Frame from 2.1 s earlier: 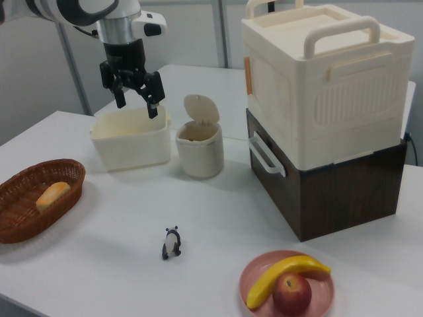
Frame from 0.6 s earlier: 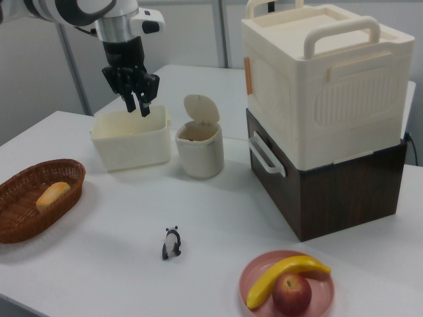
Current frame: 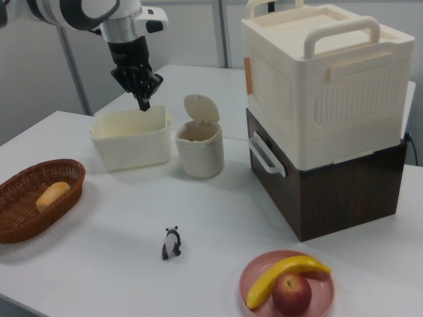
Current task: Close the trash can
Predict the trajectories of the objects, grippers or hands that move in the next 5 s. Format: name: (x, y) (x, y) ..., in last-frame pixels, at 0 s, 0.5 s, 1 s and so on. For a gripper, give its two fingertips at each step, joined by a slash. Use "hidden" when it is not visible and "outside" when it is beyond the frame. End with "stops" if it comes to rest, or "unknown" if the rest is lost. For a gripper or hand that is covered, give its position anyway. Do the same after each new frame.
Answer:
black robot gripper: (143, 109)/(145, 110) (158, 100)/(160, 101) (173, 91)/(175, 93) (186, 84)/(189, 85) (194, 86)/(196, 87) (199, 89)/(202, 90) (201, 94)/(204, 95) (202, 96)/(205, 98) (203, 99)/(206, 100) (204, 102)/(206, 103) (201, 107)/(204, 109)

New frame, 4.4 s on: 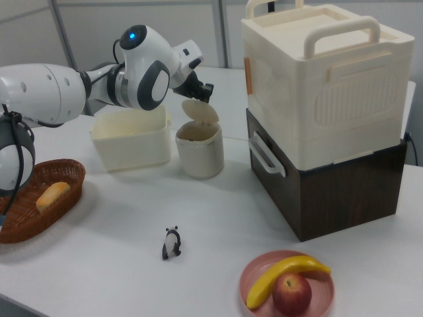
beige trash can lid: (200, 112) (199, 115) (198, 117) (198, 120) (198, 124) (198, 128) stops
black robot gripper: (204, 101)/(207, 102) (202, 106)/(204, 107) (199, 111)/(202, 113) (196, 116)/(199, 118) (195, 123)/(197, 125) (193, 130)/(196, 131) (192, 128)/(194, 129) (190, 123)/(193, 124) (188, 118)/(191, 120) (152, 115)/(163, 117) (130, 114)/(149, 119)

